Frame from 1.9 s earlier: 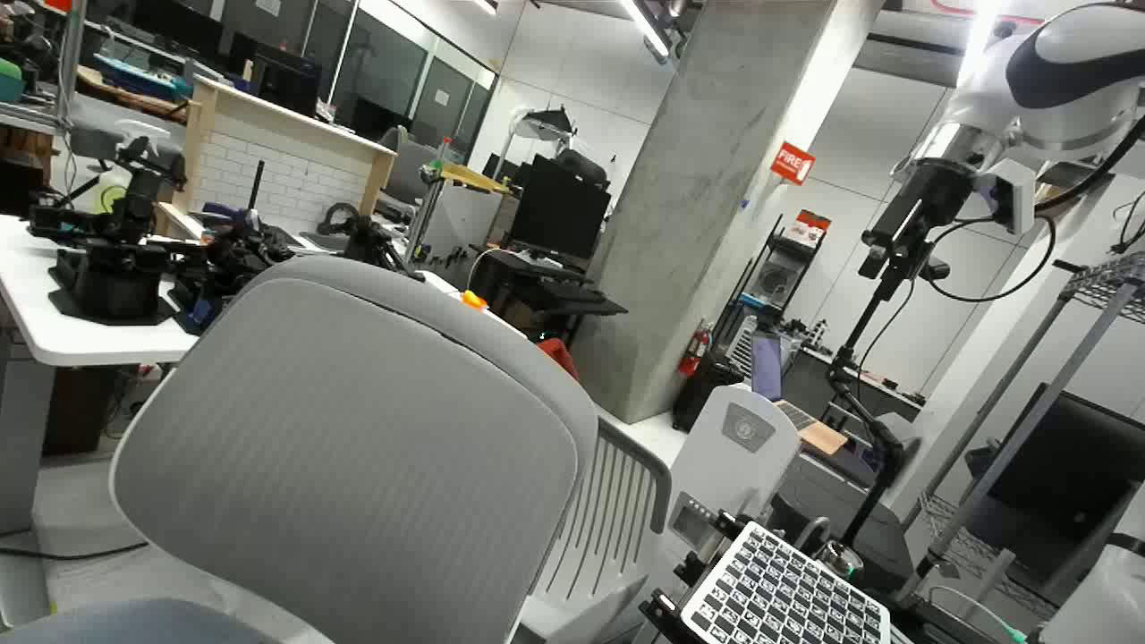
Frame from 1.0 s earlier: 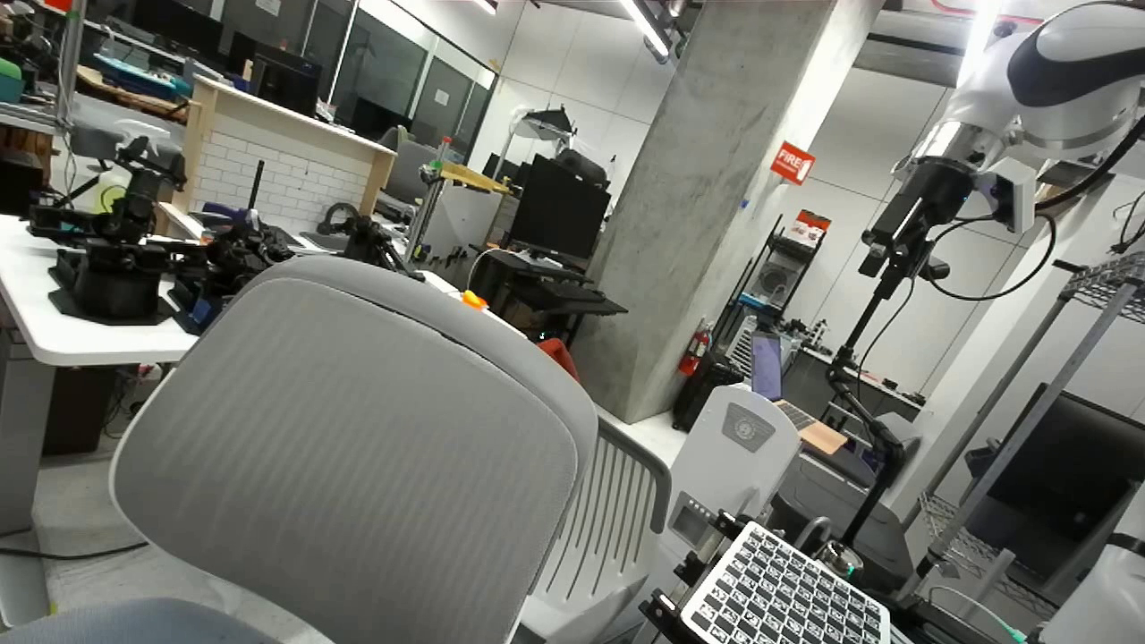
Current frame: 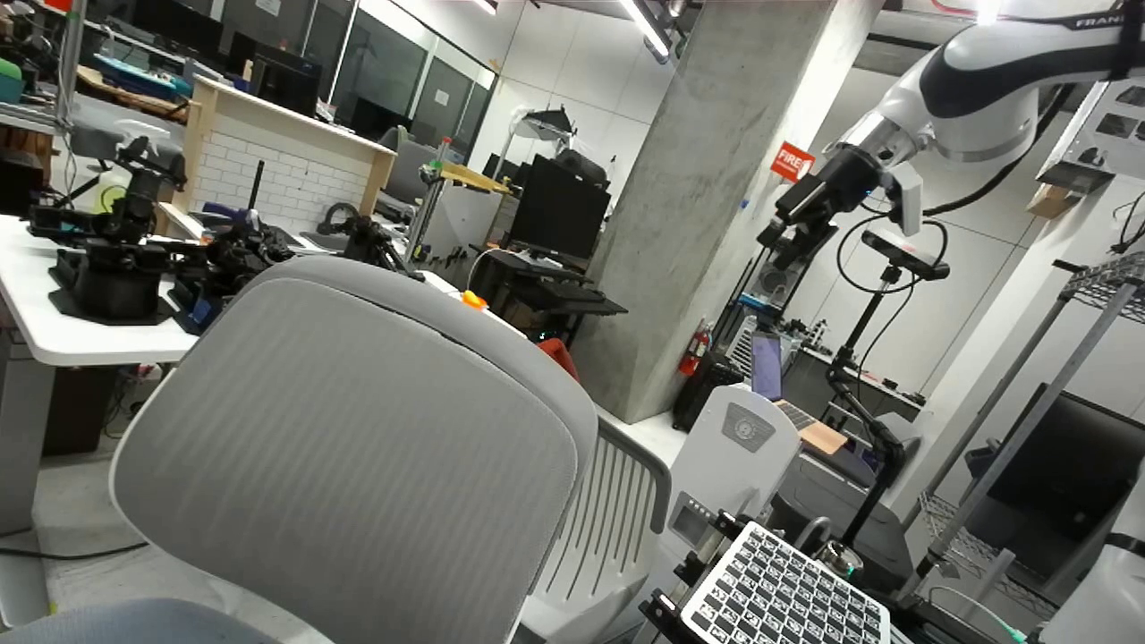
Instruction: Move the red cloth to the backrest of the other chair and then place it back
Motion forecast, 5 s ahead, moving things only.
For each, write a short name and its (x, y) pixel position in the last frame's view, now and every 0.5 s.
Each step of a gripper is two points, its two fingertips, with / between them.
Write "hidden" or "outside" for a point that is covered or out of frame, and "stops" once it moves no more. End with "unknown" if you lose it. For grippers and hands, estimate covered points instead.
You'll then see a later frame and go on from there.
red cloth: (544, 386) (544, 386) (544, 386) (544, 386) (544, 386) (543, 384) (544, 363) (546, 306) (547, 230) (543, 228) (536, 274)
gripper: (776, 268)/(761, 246) (687, 269)/(660, 246) (632, 296)/(596, 273) (600, 325)/(558, 306) (574, 352)/(533, 338) (551, 349)/(535, 344) (554, 322)/(551, 321) (594, 230)/(592, 228) (604, 133)/(601, 130) (570, 137)/(567, 134) (569, 206)/(566, 205)

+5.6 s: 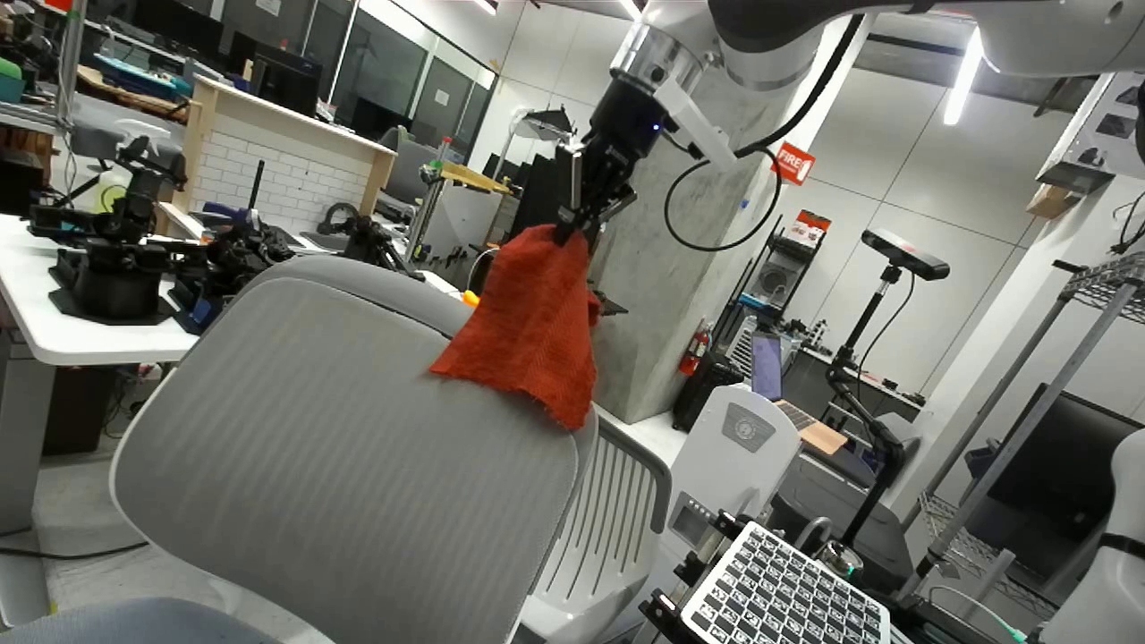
red cloth: (528, 329) (494, 349) (456, 402) (456, 402) (456, 402) (456, 402) (456, 402) (452, 400) (449, 382) (467, 337) (495, 291)
gripper: (564, 243)/(561, 241) (534, 253)/(530, 252) (533, 276)/(508, 273) (593, 244)/(556, 230) (604, 244)/(575, 222) (596, 261)/(565, 241) (565, 303)/(527, 287) (528, 330)/(488, 319) (510, 332)/(495, 328) (507, 318)/(505, 317) (544, 221)/(542, 220)

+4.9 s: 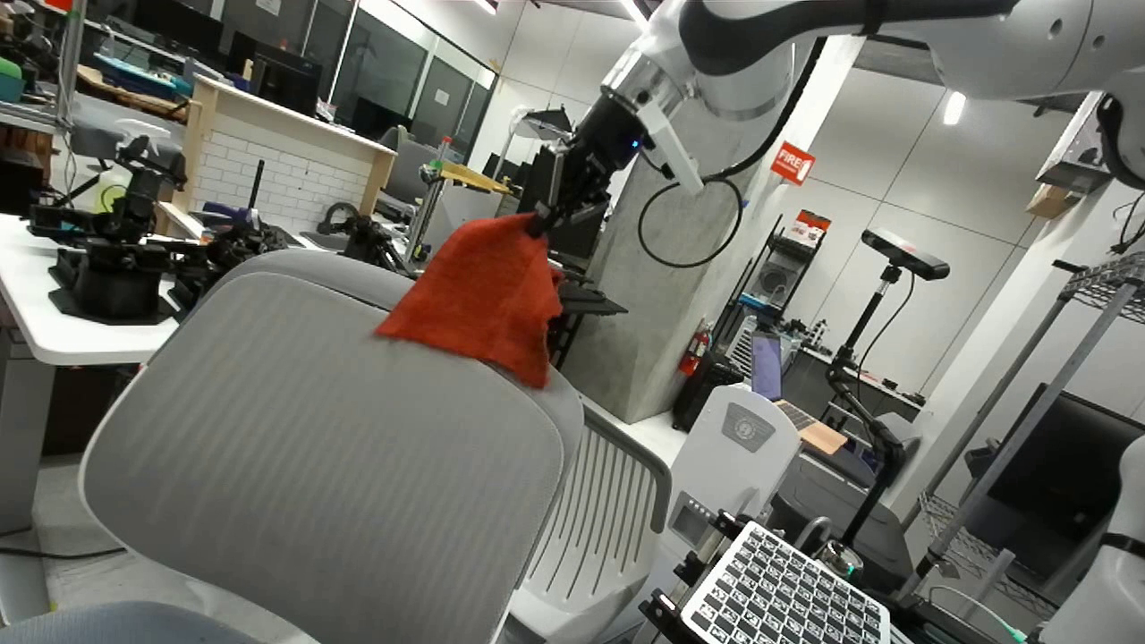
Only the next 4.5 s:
red cloth: (483, 299) (569, 238) (589, 253) (568, 292) (547, 304) (539, 305) (540, 309) (548, 334) (547, 363) (542, 381)
gripper: (535, 237)/(533, 236) (618, 157)/(616, 155) (629, 191)/(627, 190) (591, 241)/(590, 240) (564, 247)/(562, 247) (557, 245)/(556, 244) (562, 249)/(561, 248) (572, 272)/(571, 271) (573, 305)/(571, 304) (561, 325)/(560, 325)

